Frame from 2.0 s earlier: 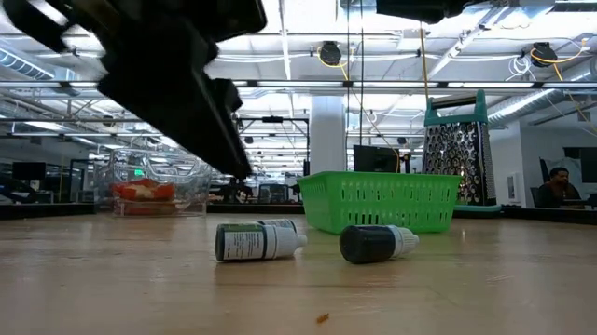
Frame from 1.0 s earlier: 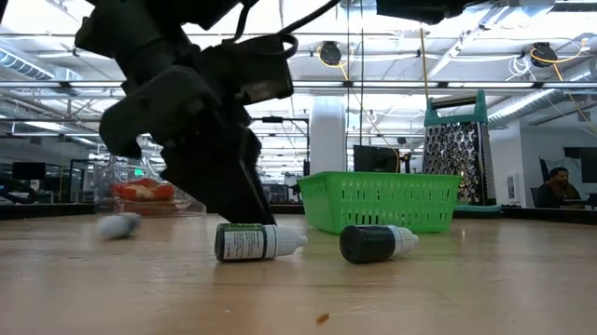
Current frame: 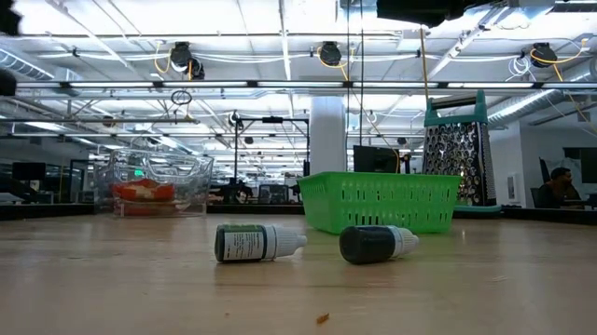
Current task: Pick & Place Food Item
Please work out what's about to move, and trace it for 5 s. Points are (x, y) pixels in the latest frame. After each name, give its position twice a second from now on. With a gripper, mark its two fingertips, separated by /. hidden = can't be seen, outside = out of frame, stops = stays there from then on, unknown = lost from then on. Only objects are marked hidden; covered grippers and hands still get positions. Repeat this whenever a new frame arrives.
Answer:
robot's left gripper: outside outside outside outside outside outside outside outside (36, 244)/(4, 251) (326, 127)/(328, 127) (372, 162)/(377, 160)

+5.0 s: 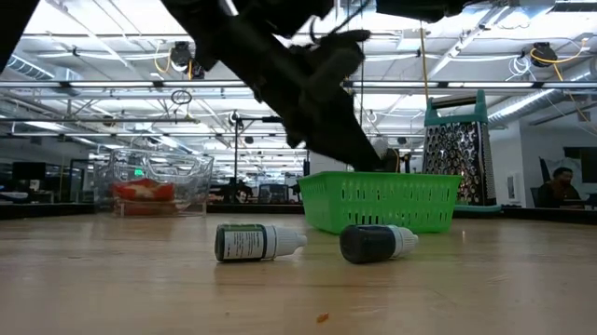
dropper bottle with white label: (377, 154) (386, 163) (374, 217) stops
dropper bottle with green label: (258, 242) (258, 242) (258, 242) (258, 242) (258, 242) (258, 242) (258, 240) (258, 238) (299, 236) (404, 233) hidden
robot's left gripper: (372, 162)/(377, 160) (391, 168)/(397, 167) (365, 156)/(376, 156) (267, 113)/(256, 96) (277, 152)/(273, 124) (260, 225)/(274, 219) (247, 254)/(261, 266) (243, 261)/(250, 270) (287, 183)/(293, 182) (357, 112)/(364, 109) (360, 130)/(361, 129)
robot's right gripper: (378, 3)/(377, 9) (379, 6)/(377, 12) (379, 6)/(377, 12) (380, 9)/(378, 15) (380, 8)/(378, 15) (382, 17)/(381, 24) (383, 20)/(382, 27) (384, 21)/(382, 29) (384, 22)/(382, 30) (384, 22)/(382, 30) (440, 17)/(420, 36)

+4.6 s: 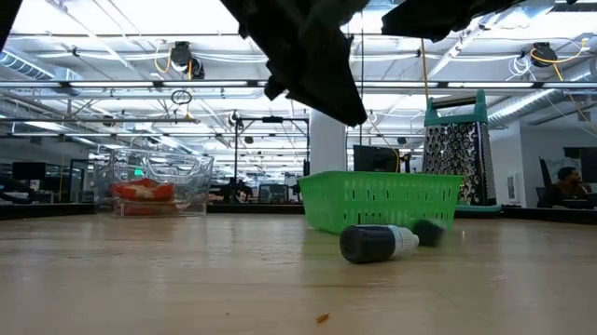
dropper bottle with green label: (424, 233) hidden hidden hidden hidden hidden (424, 119) (397, 189) (405, 218) hidden hidden
robot's left gripper: (358, 118)/(363, 116) (361, 129)/(361, 129) (365, 125)/(368, 123) (365, 125)/(368, 123) (371, 119)/(374, 117) (373, 117)/(376, 115) (364, 83)/(368, 81) (363, 82)/(366, 79) (357, 68)/(360, 65) (357, 61)/(360, 58) (357, 57)/(360, 54)
robot's right gripper: (384, 22)/(382, 30) (493, 4)/(460, 30) outside/(568, 189) outside outside/(591, 222) (591, 201)/(569, 200) (438, 117)/(432, 119) (405, 143)/(397, 144) (420, 69)/(393, 84) (441, 151)/(399, 158) (435, 236)/(391, 232)

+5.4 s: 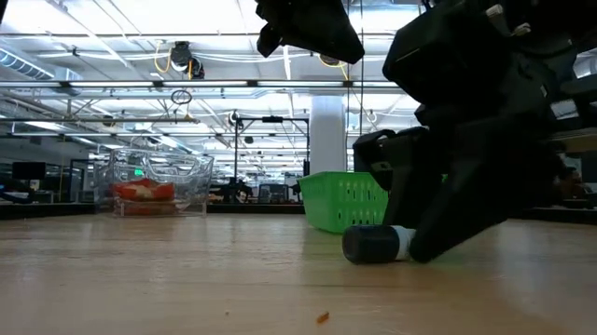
black dropper bottle with white cap: (382, 244) (380, 113) (378, 146) (365, 206) (354, 219) stops
robot's left gripper: (357, 56)/(361, 53) (349, 26)/(352, 22) outside outside outside (173, 35)/(171, 31) (151, 64)/(149, 60) (150, 77)/(149, 74) stops
robot's right gripper: (416, 229)/(393, 227) (403, 123)/(391, 127) (393, 132)/(388, 134) (390, 149)/(388, 152) (402, 106)/(399, 111) (443, 86)/(440, 91) (465, 81)/(461, 87) (465, 96)/(461, 101) stops

